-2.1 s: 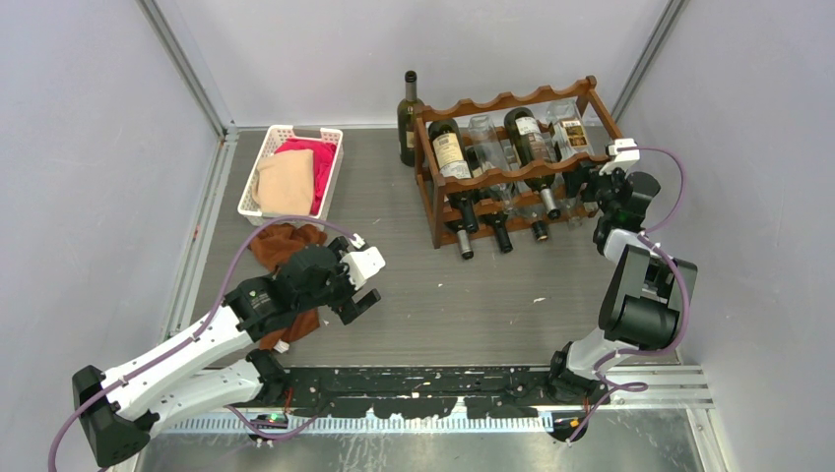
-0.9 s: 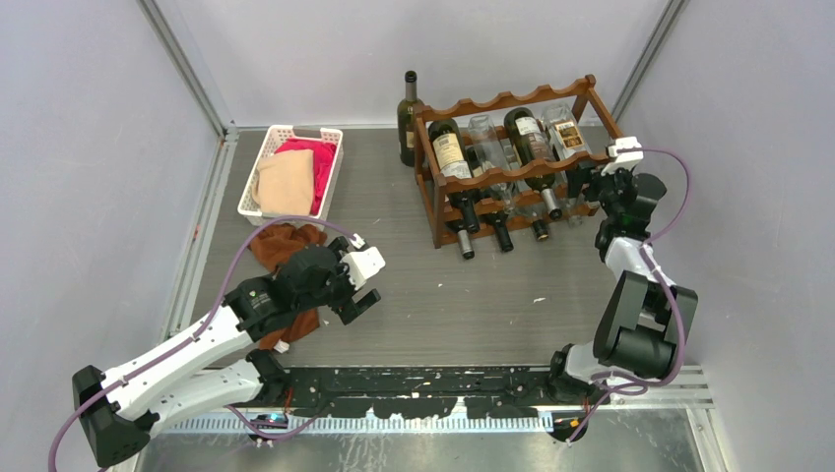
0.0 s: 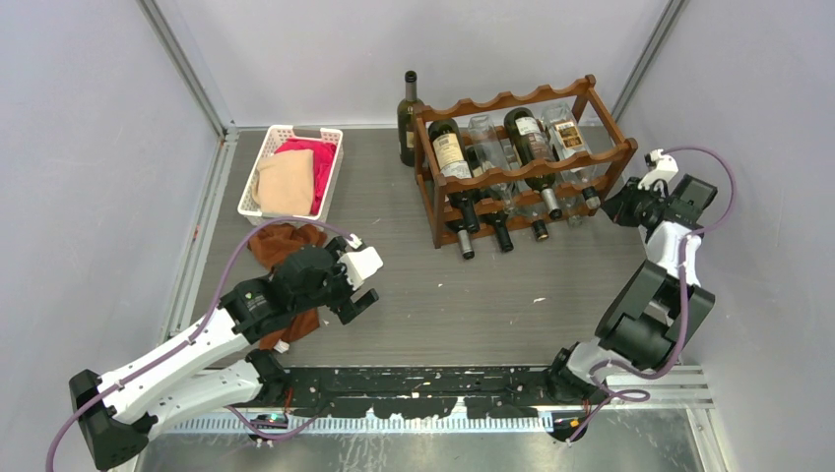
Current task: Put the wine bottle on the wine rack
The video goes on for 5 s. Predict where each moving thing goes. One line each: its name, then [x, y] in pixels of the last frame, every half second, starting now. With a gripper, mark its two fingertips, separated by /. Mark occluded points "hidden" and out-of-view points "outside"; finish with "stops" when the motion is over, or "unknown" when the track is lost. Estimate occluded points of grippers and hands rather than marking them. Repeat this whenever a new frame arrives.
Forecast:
dark green wine bottle: [410, 123] [410, 123] [410, 123] [410, 123] [410, 123] [410, 123] [410, 123] [410, 123] [403, 124] [379, 154] [384, 224]
robot's left gripper: [348, 265]/[369, 299] [349, 265]/[369, 299] [349, 265]/[369, 299] [347, 253]/[373, 286] [351, 164]/[382, 174] [370, 97]/[392, 108] [390, 89]/[406, 102] [410, 85]/[424, 100] [411, 87]/[417, 92] [371, 105]/[377, 109] [405, 199]/[409, 210]
robot's right gripper: [602, 204]/[604, 205] [592, 211]/[593, 212] [589, 210]/[591, 210] [587, 226]/[603, 224] [547, 249]/[570, 241] [544, 247]/[567, 238] [542, 247]/[564, 239] [540, 249]/[561, 241] [539, 249]/[560, 241] [535, 250]/[555, 241] [529, 253]/[548, 242]

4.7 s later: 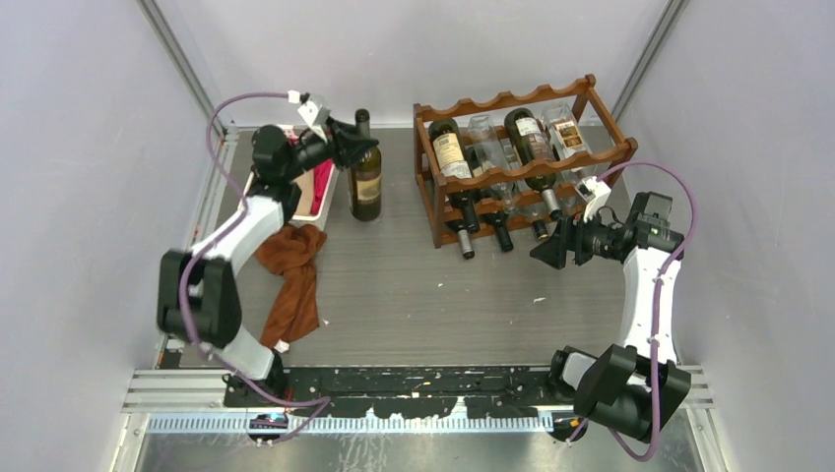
dark green wine bottle: [365, 173] [400, 269] [426, 278] [429, 276] [429, 276] [429, 276] [431, 276] [438, 279] [447, 285] [447, 290] [434, 295]
robot's left gripper: [372, 132]/[378, 139] [416, 236]/[419, 247] [444, 247]/[447, 258] [439, 243]/[447, 269] [405, 245]/[420, 287] [376, 281]/[397, 312] [374, 281]/[395, 310] [387, 283]/[404, 315] [427, 273]/[437, 311] [457, 282]/[459, 317] [441, 288]/[444, 319]
robot's right gripper: [531, 252]/[551, 242] [529, 253]/[548, 242] [528, 254]/[547, 243] [528, 257]/[546, 245] [528, 264]/[541, 231] [468, 264]/[464, 221] [426, 268]/[424, 238] [434, 261]/[433, 248] [458, 261]/[456, 247] [460, 260]/[458, 246] [478, 286]/[476, 245]

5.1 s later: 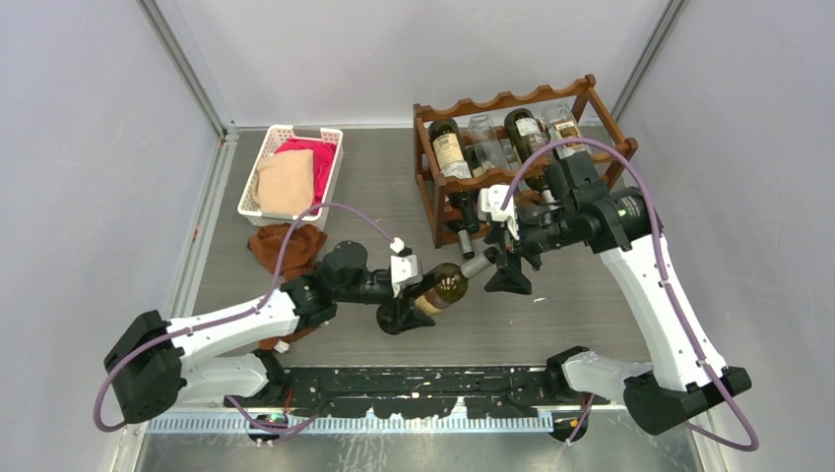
dark green wine bottle: [427, 296] [418, 309] [417, 308] [420, 307] [421, 307] [426, 306] [435, 310] [439, 303] [450, 239] [466, 137] [469, 126]
robot's left gripper: [431, 287]/[435, 319] [417, 300]/[418, 333] [419, 297]/[420, 329] [421, 295]/[424, 327] [420, 295]/[423, 327] [424, 294]/[427, 333] [413, 284]/[413, 331] [374, 260]/[391, 306] [287, 213]/[328, 229] [305, 236]/[339, 257] [304, 239]/[337, 262]
robot's right gripper: [485, 286]/[484, 242] [479, 294]/[469, 250] [479, 312]/[469, 273] [473, 305]/[467, 277] [474, 302]/[471, 288] [480, 308]/[478, 294] [488, 312]/[487, 298] [496, 321]/[493, 307] [496, 263]/[496, 249] [505, 183]/[513, 175] [489, 171]/[499, 169]

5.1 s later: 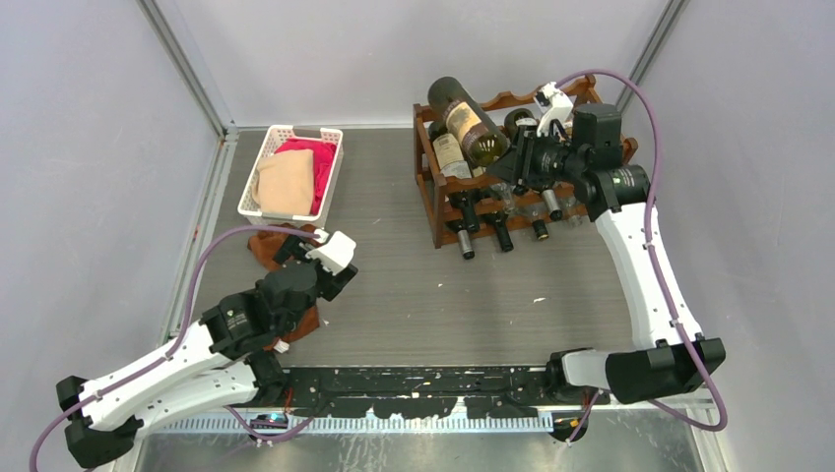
dark green wine bottle: [470, 125] [463, 126] [456, 126] stops
robot's left gripper: [304, 239]/[337, 262] [303, 240]/[336, 262] [302, 240]/[335, 262] [304, 240]/[336, 263] [305, 240]/[338, 264] [319, 243]/[357, 266] [326, 179]/[361, 191] [312, 151]/[345, 175] [299, 165]/[335, 190] [303, 175]/[339, 198] [304, 177]/[340, 200]
robot's right gripper: [488, 169]/[498, 168] [476, 161]/[488, 161] [466, 163]/[478, 163] [463, 163]/[478, 163] [459, 156]/[483, 154] [490, 157]/[522, 147] [541, 163]/[589, 148] [593, 118]/[653, 116] [590, 116]/[646, 120] [587, 118]/[642, 125] [586, 118]/[640, 126]

